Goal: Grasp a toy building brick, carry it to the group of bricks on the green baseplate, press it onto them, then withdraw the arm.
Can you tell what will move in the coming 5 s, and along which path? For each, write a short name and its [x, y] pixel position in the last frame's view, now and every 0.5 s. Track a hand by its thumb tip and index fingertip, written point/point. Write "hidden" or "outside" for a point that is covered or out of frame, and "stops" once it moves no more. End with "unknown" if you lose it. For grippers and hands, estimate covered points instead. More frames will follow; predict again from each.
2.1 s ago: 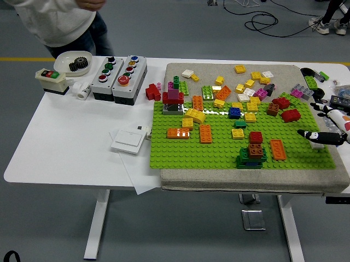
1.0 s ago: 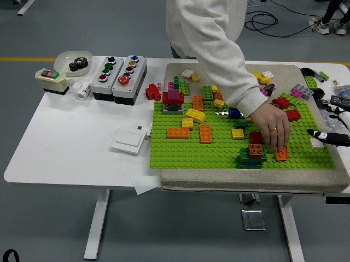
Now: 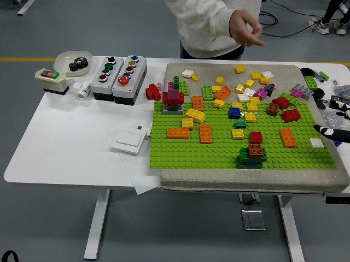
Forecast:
gray rectangular brick: [302, 91] [302, 91] [302, 91] [302, 91] [302, 91] [300, 88] [286, 70] [320, 96] [293, 127] [289, 129] [289, 129]
flat orange brick: [288, 138] [288, 138] [288, 138] [288, 138] [288, 138] [284, 137] [277, 133] [275, 108] hidden hidden [222, 40]
magenta square brick: [296, 94] [296, 94] [296, 94] [296, 94] [296, 94] [292, 91] [271, 74] stops
rounded red brick: [291, 115] [291, 115] [291, 115] [291, 115] [291, 115] [291, 115] [291, 115] [282, 102] [276, 99] stops
rounded red brick: [281, 103] [281, 103] [281, 103] [281, 103] [281, 103] [281, 103] [281, 103] hidden hidden hidden [271, 93]
brown square brick: [273, 109] [273, 109] [273, 109] [273, 109] [273, 109] hidden hidden hidden hidden hidden [256, 92]
white and black robot hand: [314, 126]/[326, 102] [309, 125]/[320, 99] [305, 116]/[315, 94] [305, 106]/[311, 90] [315, 105]/[312, 91] [323, 108]/[323, 93] [340, 107]/[339, 94] [330, 105]/[335, 92] [330, 104]/[340, 86] [316, 107]/[330, 77] [298, 121]/[304, 93]
human hand on the left: [255, 34]/[265, 45] outside outside outside [253, 67]/[255, 79] [289, 122]/[302, 138] [284, 132]/[289, 139] [284, 103]/[288, 106] [273, 94]/[276, 103] [255, 77]/[254, 85] [221, 43]/[221, 44]
human hand on the right: outside [249, 32]/[249, 36] [239, 35]/[239, 39] [245, 48]/[252, 52] [280, 75]/[301, 81] [287, 85]/[304, 94] [277, 62]/[278, 74] [310, 93]/[323, 104] [278, 124]/[304, 132] [273, 95]/[293, 106] [245, 38]/[250, 53]

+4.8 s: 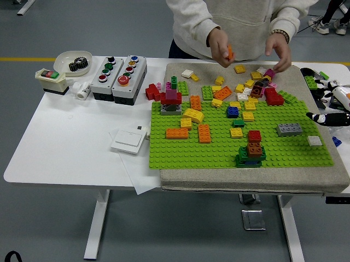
gray rectangular brick: [289, 129] [289, 129] [289, 129] [289, 129] [288, 130] [288, 130] [288, 130] [287, 130] [284, 126] [278, 115] [277, 115]
flat orange brick: [230, 52] [211, 21] [201, 21] [232, 64] [261, 105] [267, 113] stops
yellow square brick: [240, 69] [240, 69] [240, 69] [240, 69] hidden hidden [240, 69] [238, 69] [230, 71] [225, 74] [225, 74]
yellow square brick: [266, 79] [266, 79] [266, 79] [266, 79] [265, 78] [287, 88] [297, 103] [296, 110] hidden [296, 110] [296, 110]
white and black robot hand: [306, 114]/[315, 81] [287, 131]/[287, 110] [284, 133]/[283, 114] [284, 133]/[282, 114] [286, 134]/[284, 118] [287, 135]/[285, 122] [286, 136]/[285, 124] [285, 135]/[284, 123] [281, 132]/[280, 120] [275, 121]/[275, 108] [274, 122]/[273, 109]
human hand on the left: [231, 55]/[226, 57] [207, 25]/[212, 23] [197, 16]/[199, 27] [231, 57]/[226, 69] [266, 96]/[264, 106] [254, 90]/[251, 99] [220, 66]/[218, 74] [221, 60]/[218, 68] [228, 69]/[226, 76] [226, 69]/[221, 74] [212, 55]/[207, 62]
human hand on the right: [267, 55]/[274, 70] [212, 14]/[213, 28] [209, 15]/[204, 28] [249, 62]/[259, 70] [261, 74]/[272, 80] [285, 84]/[293, 90] [281, 76]/[290, 86] [262, 67]/[276, 81] [253, 68]/[271, 81] [254, 69]/[271, 81] [254, 71]/[271, 81]

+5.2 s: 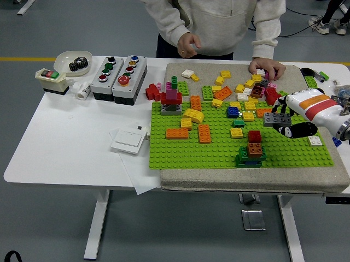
gray rectangular brick: [277, 120] [265, 132] [255, 141] [254, 143] [252, 143] [253, 145] stops
flat orange brick: [223, 93] [223, 93] [223, 93] [223, 93] [223, 93] [223, 93] [223, 93] [227, 75] [234, 45] [234, 20] [238, 7]
white and black robot hand: [274, 127]/[272, 112] [262, 139]/[260, 124] [253, 149]/[249, 133] [250, 151]/[248, 135] [249, 151]/[246, 135] [251, 152]/[247, 136] stops
human hand on the left: [200, 47]/[196, 54] [162, 51]/[156, 56] [150, 57]/[142, 59] [145, 58]/[138, 61] [152, 57]/[144, 60] [148, 55]/[138, 57] [151, 54]/[140, 56] [151, 56]/[139, 56] [150, 57]/[138, 57] stops
human hand on the right: [253, 73]/[271, 80] [253, 73]/[271, 80] [254, 73]/[271, 80] [254, 73]/[271, 80] [255, 75]/[267, 80] [261, 61]/[278, 76] [236, 79]/[245, 86] [230, 65]/[236, 74] [237, 38]/[240, 48] [239, 17]/[236, 27] [236, 3]/[240, 16]

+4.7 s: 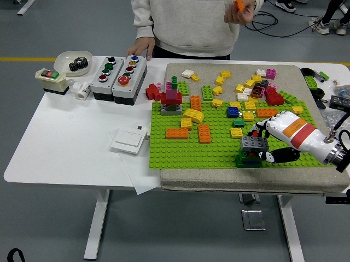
flat orange brick: [240, 4] [236, 9] [234, 13] [232, 16] [228, 18] [228, 20] [227, 21] [226, 21] [226, 24] [228, 26] [233, 21]
white and black robot hand: [253, 152]/[248, 136] [253, 152]/[248, 136] [253, 153]/[248, 136] [253, 153]/[248, 136] [253, 153]/[248, 136] [254, 152]/[248, 136] [254, 153]/[248, 137] [254, 153]/[249, 137] [252, 156]/[245, 134] [248, 155]/[242, 128] [247, 155]/[240, 126]
human hand on the right: [244, 2]/[240, 13] [231, 4]/[240, 17] [230, 6]/[237, 21] [228, 8]/[234, 24] [226, 8]/[230, 25] [225, 10]/[230, 27] [224, 12]/[229, 28] [224, 15]/[227, 28] [223, 18]/[228, 31] [225, 19]/[229, 33] [227, 16]/[232, 29]

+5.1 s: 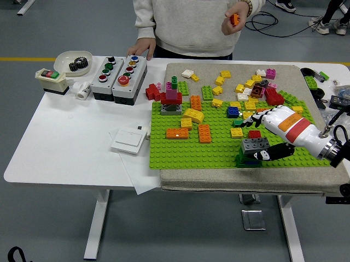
flat orange brick: [235, 20] [234, 22] [234, 23] [234, 24] [234, 31] [234, 31] [235, 31] [236, 29] [236, 28] [235, 29] [236, 39]
white and black robot hand: [247, 155]/[240, 126] [247, 153]/[240, 125] [248, 152]/[241, 122] [245, 154]/[238, 122] [253, 149]/[250, 120] [253, 153]/[250, 132] [251, 158]/[247, 142] [250, 160]/[247, 145] [250, 160]/[246, 146] [252, 160]/[248, 146] [253, 159]/[249, 146]
human hand on the right: [227, 15]/[233, 28] [231, 16]/[234, 30] [230, 17]/[234, 31] [231, 18]/[234, 32] [230, 27]/[235, 38] [232, 27]/[235, 39] [234, 27]/[235, 39] [238, 26]/[232, 38] [242, 26]/[232, 37] [241, 28]/[231, 38] [240, 38]/[234, 48]

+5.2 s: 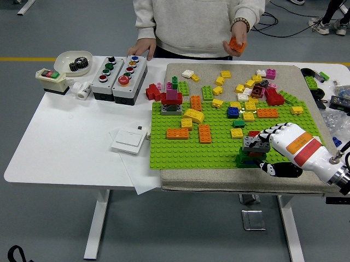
flat orange brick: [237, 45] [239, 58] [239, 62] [239, 66] [238, 66] [238, 66] [237, 66] [237, 66] [236, 66] [230, 71] [227, 73]
white and black robot hand: [254, 159]/[250, 146] [254, 159]/[251, 147] [255, 159]/[252, 148] [255, 159]/[252, 148] [255, 158]/[254, 148] [255, 158]/[255, 149] [255, 158]/[255, 150] [255, 159]/[255, 151] [255, 159]/[253, 149] stops
human hand on the right: [240, 45]/[236, 55] [231, 61]/[237, 67] [231, 66]/[237, 72] [232, 69]/[237, 75] [231, 70]/[235, 75] [230, 70]/[235, 75] [229, 70]/[235, 75] [229, 70]/[235, 75] [227, 70]/[234, 75] [222, 75]/[231, 79] [220, 76]/[229, 82]

